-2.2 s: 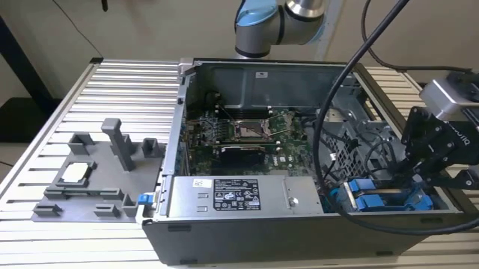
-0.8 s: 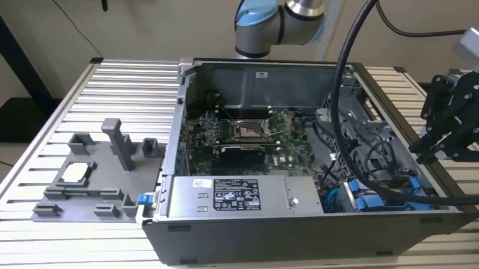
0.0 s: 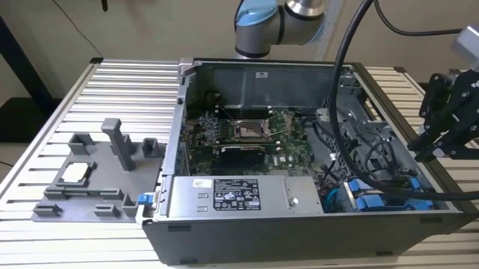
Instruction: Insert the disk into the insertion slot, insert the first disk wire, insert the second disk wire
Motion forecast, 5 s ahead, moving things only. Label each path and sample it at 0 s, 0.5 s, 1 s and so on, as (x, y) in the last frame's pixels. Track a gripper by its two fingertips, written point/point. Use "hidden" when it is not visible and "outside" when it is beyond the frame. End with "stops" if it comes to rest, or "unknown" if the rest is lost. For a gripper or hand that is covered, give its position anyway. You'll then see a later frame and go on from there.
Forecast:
gripper: (415, 147)/(422, 157) (408, 141)/(414, 150) (398, 137)/(404, 146) (386, 135)/(391, 144) (373, 133)/(378, 142) (360, 131)/(364, 140) (350, 128)/(354, 136) (351, 130)/(356, 138) (355, 130)/(360, 138) stops

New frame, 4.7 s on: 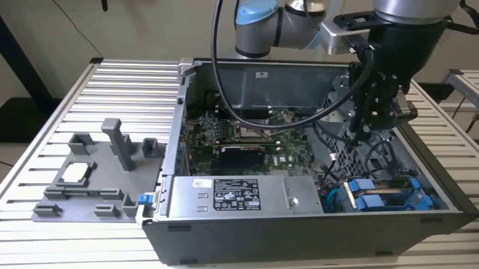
gripper: (357, 130)/(362, 137) (356, 131)/(361, 138) (353, 132)/(358, 139) (351, 131)/(356, 138) (349, 134)/(354, 141) (350, 137)/(355, 144) stops

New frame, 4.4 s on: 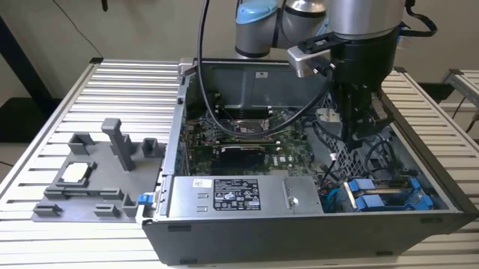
black disk cable: (335, 136) (336, 136) (337, 136) (338, 136) (341, 138) (345, 139) (349, 141) (353, 143) (357, 145) (362, 148) (365, 152)
gripper: (349, 139)/(355, 146) (349, 140)/(355, 146) (349, 140)/(354, 146) (350, 142)/(353, 145) (351, 142)/(353, 144) (354, 143)/(356, 146) (362, 148)/(365, 150) (368, 152)/(371, 155) (374, 158)/(377, 161) (380, 164)/(383, 167) (386, 170)/(389, 173)

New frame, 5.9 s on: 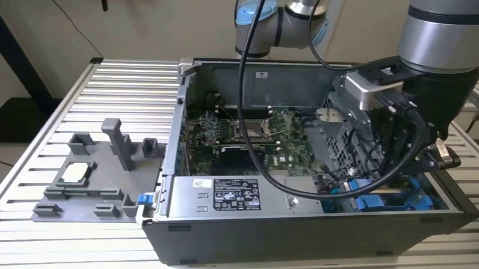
gripper: (389, 174)/(392, 177) (384, 166)/(386, 169) (379, 158)/(381, 162) (380, 161)/(382, 164) (382, 166)/(384, 169) (382, 168)/(384, 171) (382, 168)/(385, 171) (385, 168)/(387, 172) stops

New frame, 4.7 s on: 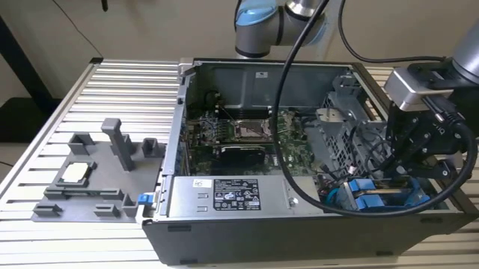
gripper: (388, 169)/(391, 172) (388, 169)/(390, 173) (390, 170)/(392, 173) (389, 171)/(391, 175) (388, 172)/(390, 176) (388, 173)/(389, 177) (387, 175)/(388, 178) (386, 175)/(390, 182) (388, 172)/(392, 180) (392, 166)/(397, 174) (398, 159)/(402, 167)

